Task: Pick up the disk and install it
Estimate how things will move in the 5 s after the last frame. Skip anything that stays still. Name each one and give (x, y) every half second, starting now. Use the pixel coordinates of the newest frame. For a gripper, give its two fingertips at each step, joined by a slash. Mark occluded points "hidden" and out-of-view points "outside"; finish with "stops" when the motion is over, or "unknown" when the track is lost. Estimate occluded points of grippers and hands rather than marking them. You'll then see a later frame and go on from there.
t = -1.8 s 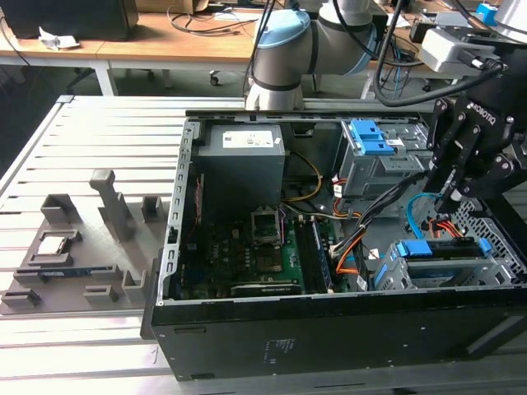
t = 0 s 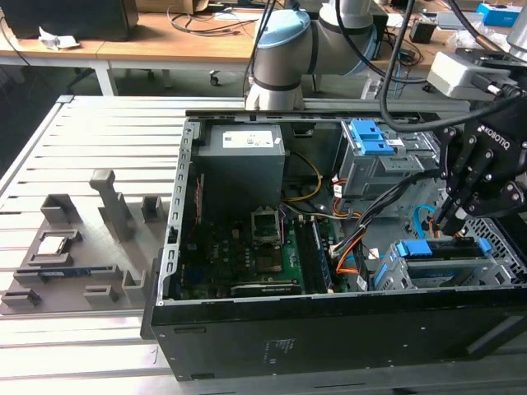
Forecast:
gripper: (448, 223)/(451, 227) (445, 230)/(448, 234) (443, 229)/(446, 233) (443, 233)/(446, 237) stops

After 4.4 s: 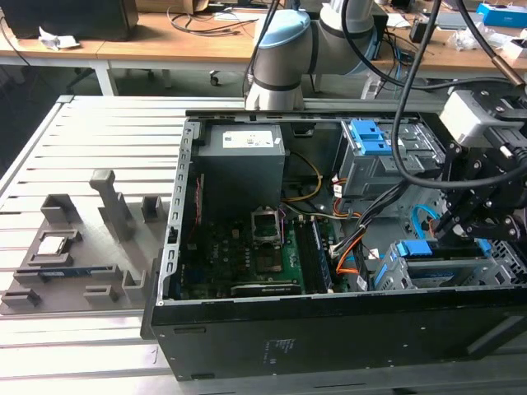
blue SATA cable: (415, 211) (416, 211) (416, 211) (417, 211) (418, 212) (418, 212) (419, 212) (420, 212) (422, 212) stops
gripper: (445, 231)/(447, 235) (446, 232)/(448, 236) (449, 233)/(452, 237) (449, 235)/(451, 239) (448, 236)/(450, 240) (444, 239)/(446, 243) (443, 236)/(448, 246) (452, 230)/(454, 233) (460, 231)/(460, 231) (467, 234)/(467, 234) (464, 237)/(464, 238)

